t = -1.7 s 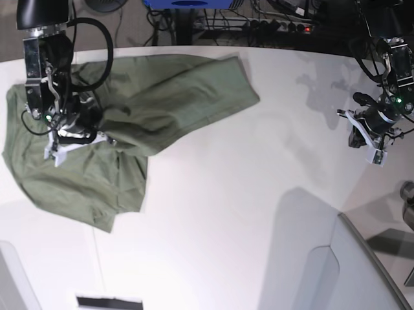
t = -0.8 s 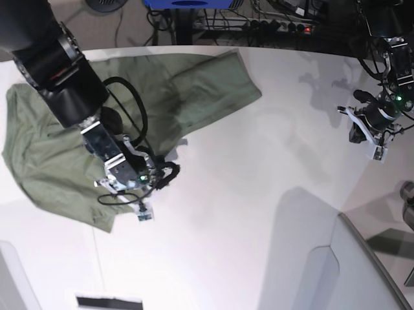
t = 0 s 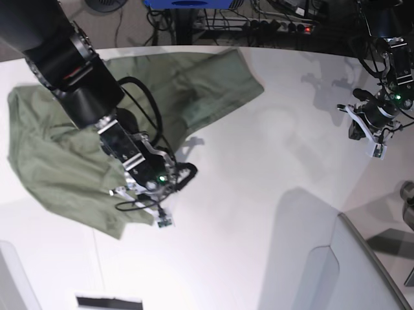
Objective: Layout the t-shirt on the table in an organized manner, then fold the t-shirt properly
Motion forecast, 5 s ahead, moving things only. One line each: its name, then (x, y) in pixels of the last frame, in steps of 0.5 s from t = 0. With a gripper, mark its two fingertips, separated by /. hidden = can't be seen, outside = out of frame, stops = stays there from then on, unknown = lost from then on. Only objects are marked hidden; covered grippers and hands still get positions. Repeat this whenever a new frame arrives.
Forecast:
green t-shirt: (115, 127) (120, 128) (122, 128) (123, 128) (131, 132) (141, 138) (143, 137) (144, 137) (144, 137) (145, 138) (147, 138)
robot's left gripper: (353, 138)/(353, 138) (353, 138)/(353, 138) (353, 137)/(353, 137) (353, 138)/(353, 138) (354, 139)/(353, 139) (354, 140)/(354, 140) (301, 152)/(300, 152) (273, 178)/(272, 178) (285, 175)/(284, 175) (281, 187)/(281, 187) (288, 251)/(288, 251)
robot's right gripper: (159, 188)/(155, 189) (167, 181)/(155, 184) (182, 196)/(166, 200) (179, 193)/(179, 194) (278, 193)/(278, 193) (320, 159)/(304, 178) (161, 200)/(161, 200) (136, 170)/(136, 170) (136, 167)/(136, 167) (140, 162)/(140, 162) (138, 145)/(138, 145)

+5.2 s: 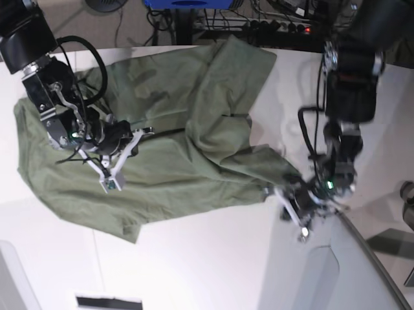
green t-shirt: (148, 138) (148, 138) (153, 139) (153, 139) (154, 139) (166, 138) (179, 137) (181, 138) (179, 143) (176, 146) (175, 146)
robot's left gripper: (285, 226)/(285, 226) (277, 177)/(277, 177) (292, 219)/(292, 219) (264, 199)/(264, 199) (233, 121)/(233, 121) (244, 107)/(244, 107) (324, 129)/(324, 129) (294, 164)/(294, 164) (292, 190)/(292, 190) (283, 238)/(283, 238) (289, 178)/(289, 178)
robot's right gripper: (140, 151)/(140, 151) (139, 150)/(139, 150) (154, 127)/(153, 127) (175, 117)/(175, 117) (156, 128)/(155, 128) (156, 128)/(156, 128) (155, 149)/(155, 149) (87, 181)/(86, 181) (54, 186)/(53, 186) (48, 233)/(48, 233) (64, 190)/(63, 190)

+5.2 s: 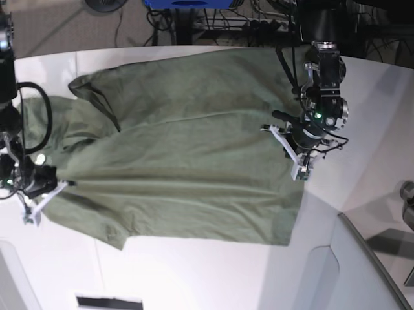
green t-shirt: (175, 146) (173, 147) (170, 163) (168, 177) (168, 181) (168, 181) (168, 181) (168, 181) (168, 181) (166, 178) (164, 173)
robot's left gripper: (290, 159)/(290, 159) (285, 141)/(285, 141) (282, 169)/(282, 169) (287, 193)/(287, 193) (282, 212)/(281, 212) (301, 197)/(301, 197) (324, 153)/(324, 153) (326, 152)/(326, 152) (324, 147)/(324, 147) (323, 143)/(323, 143) (324, 158)/(324, 158)
robot's right gripper: (58, 190)/(57, 190) (60, 156)/(59, 156) (56, 174)/(56, 174) (68, 195)/(67, 195) (67, 213)/(66, 213) (93, 228)/(92, 228) (110, 193)/(88, 178) (111, 190)/(91, 176) (106, 184)/(93, 174) (86, 188)/(85, 188) (32, 120)/(32, 119)

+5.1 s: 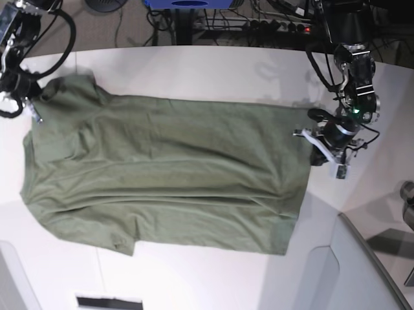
green t-shirt: (163, 172) (162, 167) (162, 165) (162, 164) (162, 158) (162, 154) (162, 154) (157, 156) (153, 157) stops
robot's left gripper: (317, 163)/(317, 163) (300, 166)/(299, 165) (303, 158)/(303, 158) (293, 145)/(293, 145) (295, 126)/(295, 126) (308, 134)/(308, 134) (303, 177)/(303, 177) (299, 171)/(299, 171) (298, 192)/(298, 192) (288, 233)/(288, 233) (272, 230)/(272, 230)
robot's right gripper: (35, 104)/(35, 103) (46, 80)/(46, 78) (32, 110)/(26, 99) (52, 95)/(52, 95) (50, 77)/(50, 77) (39, 84)/(39, 83) (24, 152)/(24, 152) (15, 150)/(15, 150) (3, 170)/(3, 170) (97, 186)/(97, 186) (222, 144)/(221, 144)

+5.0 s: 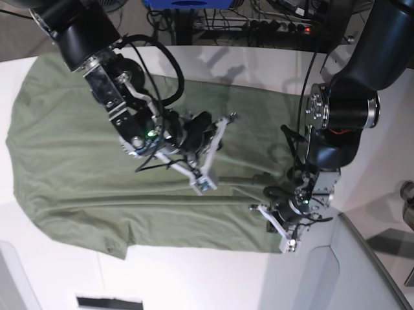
green t-shirt: (153, 157) (153, 157) (153, 157) (153, 156) (161, 153) (166, 151) (166, 151) (165, 164) (160, 189) (154, 201) (154, 201)
robot's left gripper: (272, 230)/(272, 230) (271, 223)/(271, 223) (278, 164)/(277, 164) (299, 132)/(299, 132) (316, 112)/(316, 112) (317, 139)/(317, 139) (313, 113)/(313, 112) (310, 119)/(310, 119) (284, 182)/(284, 182) (282, 213)/(282, 213) (299, 209)/(299, 209)
robot's right gripper: (222, 144)/(221, 144) (231, 105)/(231, 105) (215, 110)/(214, 110) (172, 131)/(172, 131) (161, 131)/(161, 131) (89, 152)/(88, 152) (82, 111)/(82, 111) (82, 122)/(82, 122) (76, 184)/(76, 184) (67, 214)/(66, 214) (72, 211)/(72, 211)

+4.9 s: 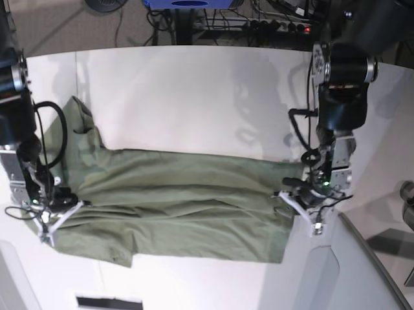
green t-shirt: (154, 201) (154, 201) (160, 197) (166, 192) (167, 182) (168, 173) (169, 165) stops
robot's left gripper: (294, 212)/(294, 212) (290, 179)/(290, 179) (292, 171)/(291, 171) (313, 145)/(313, 145) (322, 117)/(322, 117) (336, 133)/(336, 133) (333, 121)/(333, 121) (333, 105)/(333, 105) (358, 108)/(358, 108) (343, 80)/(324, 83) (328, 95)/(313, 98)
robot's right gripper: (71, 210)/(70, 210) (70, 178)/(69, 178) (74, 152)/(74, 152) (78, 132)/(78, 132) (77, 95)/(77, 95) (78, 98)/(77, 98) (65, 96)/(65, 96) (50, 88)/(50, 88) (49, 100)/(48, 100) (64, 118)/(36, 105) (64, 118)/(36, 105)

